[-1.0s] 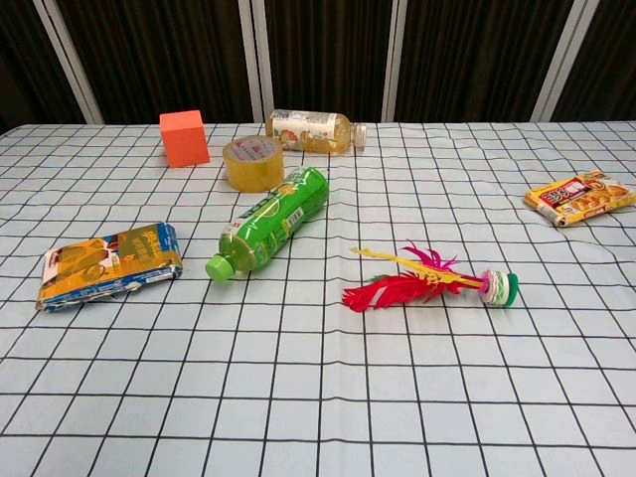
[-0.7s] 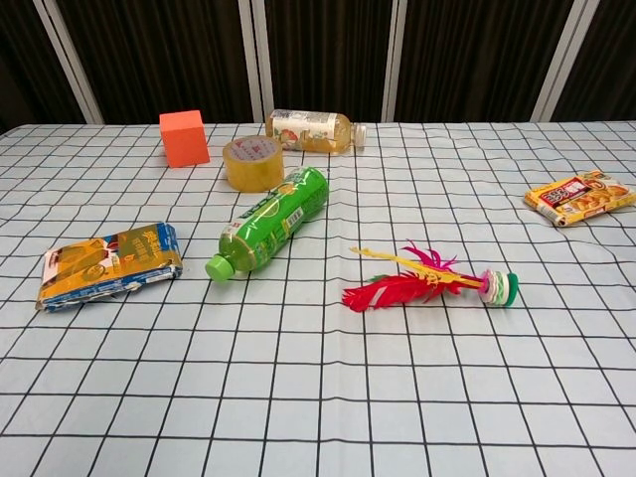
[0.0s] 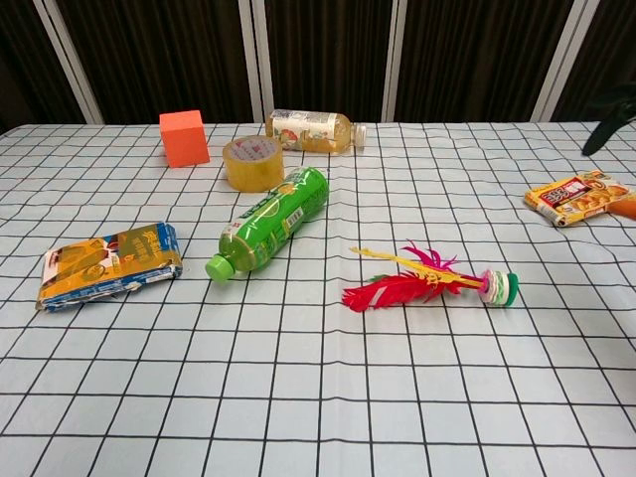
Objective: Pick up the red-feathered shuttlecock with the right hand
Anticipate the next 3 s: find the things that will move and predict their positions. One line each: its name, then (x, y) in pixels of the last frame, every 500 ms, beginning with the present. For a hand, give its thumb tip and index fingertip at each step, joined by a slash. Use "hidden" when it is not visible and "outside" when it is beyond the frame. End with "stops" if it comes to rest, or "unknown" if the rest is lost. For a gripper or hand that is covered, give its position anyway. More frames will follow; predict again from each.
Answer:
red-feathered shuttlecock: (433, 283) (433, 283) (433, 283) (432, 282) (430, 270) (442, 233) (471, 221)
right robot hand: (607, 207)/(585, 153) (423, 273)/(417, 238) (372, 271)/(375, 246) (363, 251)/(367, 245) (368, 227)/(372, 222) (434, 160)/(436, 151) (495, 152)/(498, 138)

